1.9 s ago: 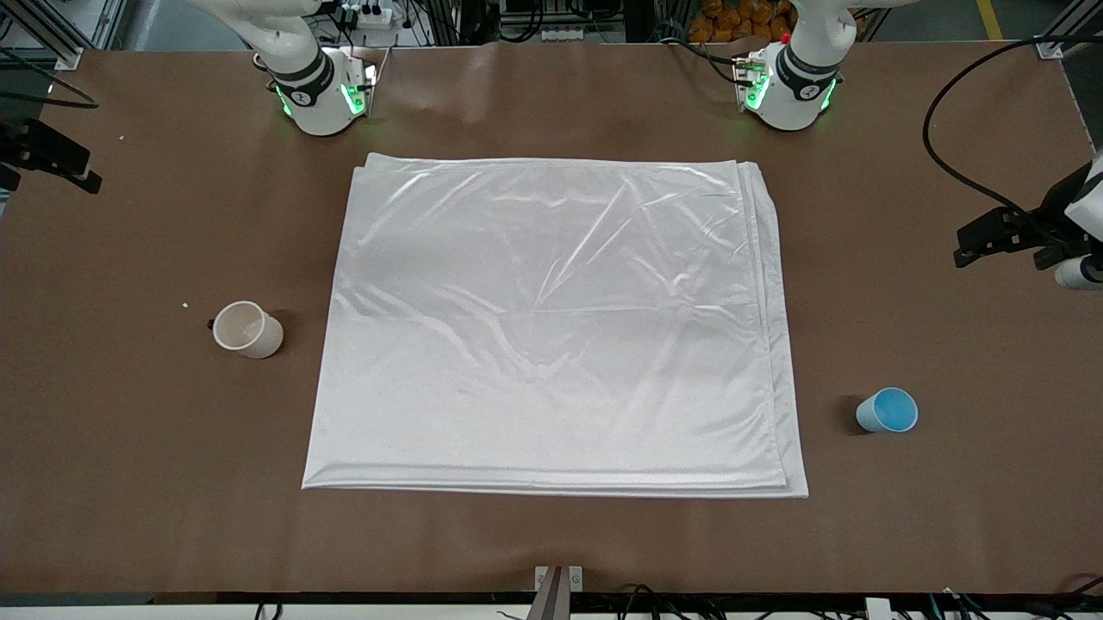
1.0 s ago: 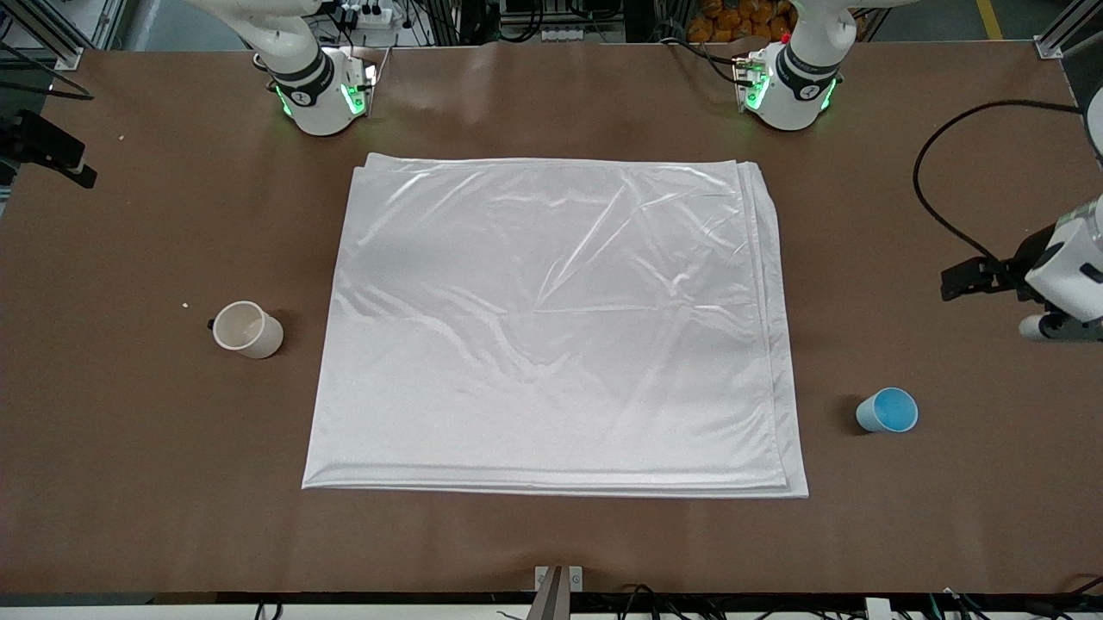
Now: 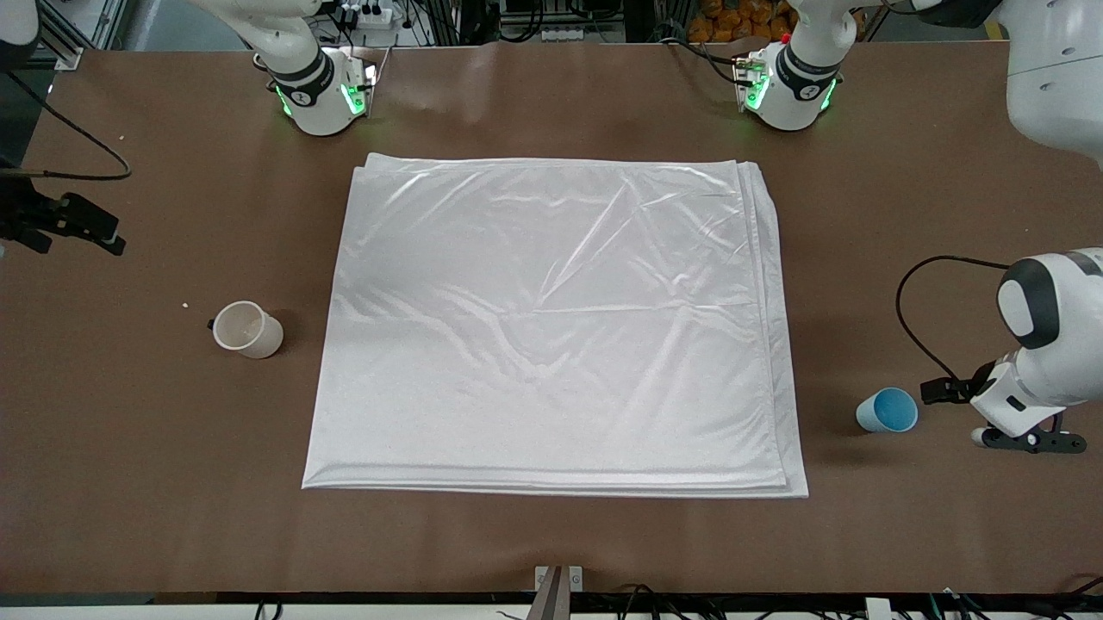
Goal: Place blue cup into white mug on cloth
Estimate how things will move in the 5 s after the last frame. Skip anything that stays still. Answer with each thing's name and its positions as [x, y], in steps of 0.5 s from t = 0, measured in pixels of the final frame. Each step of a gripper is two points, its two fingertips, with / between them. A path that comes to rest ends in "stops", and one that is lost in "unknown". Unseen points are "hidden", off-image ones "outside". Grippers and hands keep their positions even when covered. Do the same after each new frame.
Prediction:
white mug: [246, 329] [246, 329] [246, 329] [246, 329] [246, 329] [246, 329] [246, 329] [246, 329] [246, 330] [260, 331] [353, 326]
blue cup: [888, 412] [887, 412] [886, 412] [886, 412] [889, 416] [893, 420] [899, 423] [906, 425] [914, 425] [916, 425] [902, 425]
robot's left gripper: [928, 400]/[984, 403] [906, 410]/[959, 414] [895, 411]/[947, 416] [888, 418]/[916, 421] [902, 423]/[905, 424] [906, 426]/[909, 427] [913, 430]/[915, 430] [922, 434]/[924, 434] [927, 432]/[930, 433] [930, 433]/[932, 433] [916, 432]/[919, 432]
robot's right gripper: [52, 247]/[119, 249] [79, 290]/[142, 278] [94, 328]/[148, 302] [125, 344]/[162, 303] [167, 342]/[192, 298] [191, 346]/[209, 303] [202, 349]/[216, 307] [209, 344]/[219, 312] [213, 335]/[216, 326] [214, 341]/[216, 331] [323, 339]/[325, 329]

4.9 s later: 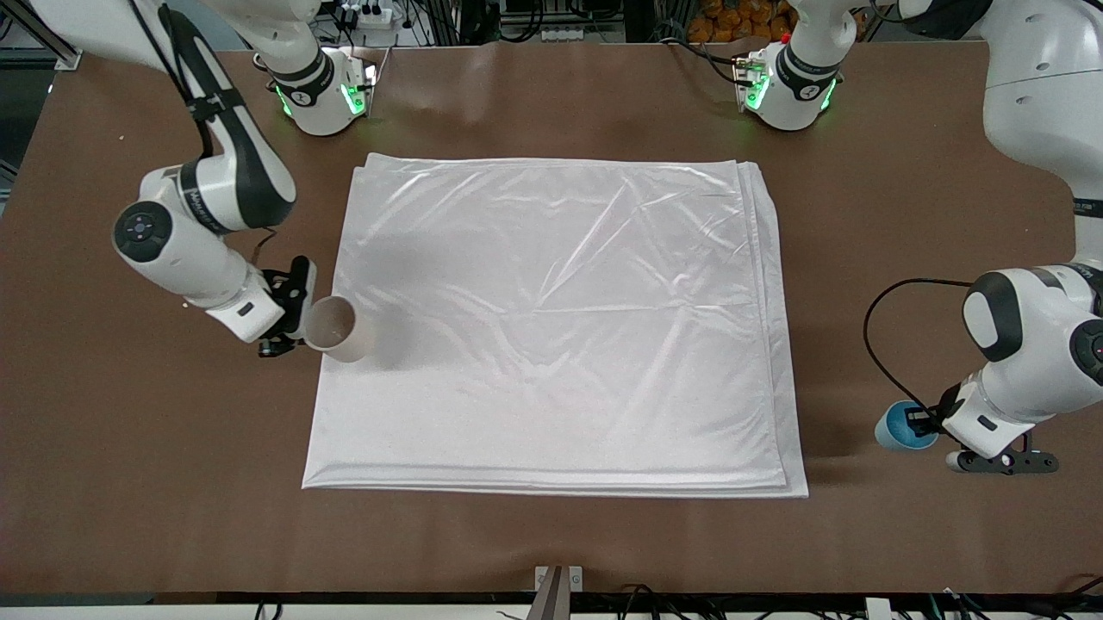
white mug: [336, 327] [431, 319] [499, 313] [521, 311] stops
blue cup: [907, 425] [880, 421] [864, 419] [852, 415] [804, 402] [726, 379] [640, 338] [589, 312] [538, 286] [520, 289] [523, 302]
robot's left gripper: [919, 432]/[921, 432] [888, 423]/[890, 423] [875, 421]/[878, 421] [871, 419]/[873, 419] [818, 404]/[821, 403] [738, 377]/[741, 376] [655, 337]/[657, 336] [594, 299]/[596, 299] [550, 278]/[553, 278] [535, 280]/[537, 280] [542, 291]/[544, 290]
robot's right gripper: [301, 341]/[303, 332] [409, 322]/[410, 313] [464, 327]/[465, 318] [481, 320]/[482, 311] [488, 316]/[488, 307] [486, 330]/[488, 303] [458, 353]/[466, 308] [380, 321]/[402, 272] [282, 297]/[321, 248] [201, 278]/[253, 231] [178, 279]/[233, 234]

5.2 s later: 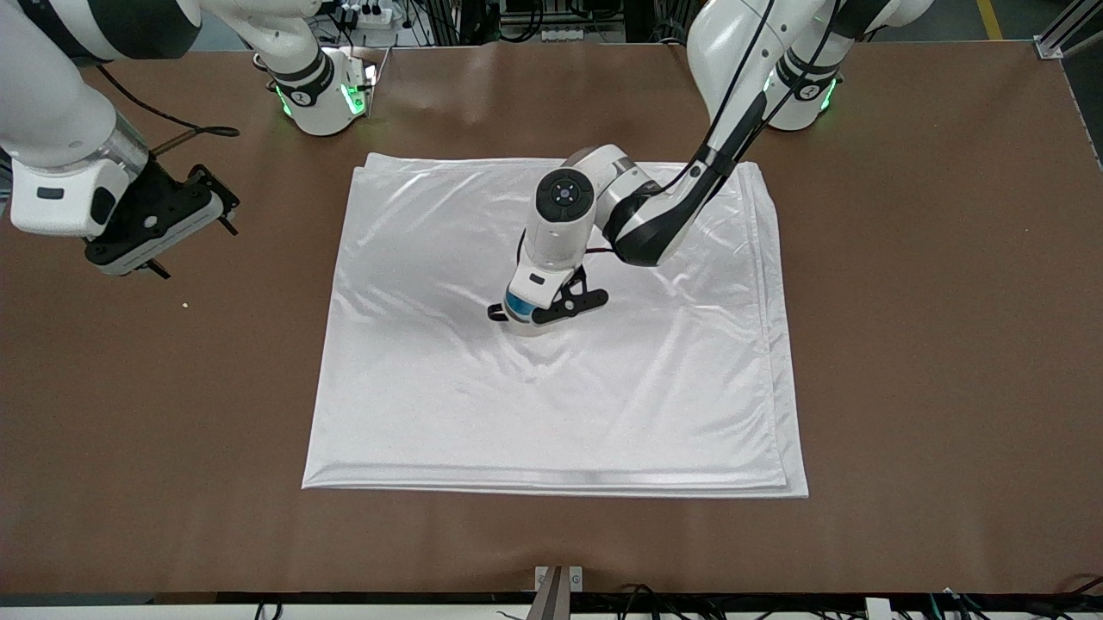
robot's left gripper: [543, 297]/[545, 296] [545, 303]/[547, 302] [528, 307]/[560, 297] [531, 314]/[577, 300] [645, 379]/[694, 362] [782, 404]/[835, 392] [832, 363]/[892, 352] [884, 305]/[948, 293] [923, 260]/[993, 253] [922, 238]/[994, 235] [933, 237]/[1005, 238]
robot's right gripper: [167, 271]/[229, 232] [155, 262]/[227, 238] [127, 256]/[201, 241] [108, 248]/[180, 243] [116, 233]/[184, 237] [109, 234]/[176, 239] [70, 236]/[135, 246] [55, 236]/[122, 246] [41, 241]/[109, 252] [25, 241]/[94, 252] [24, 241]/[93, 252]

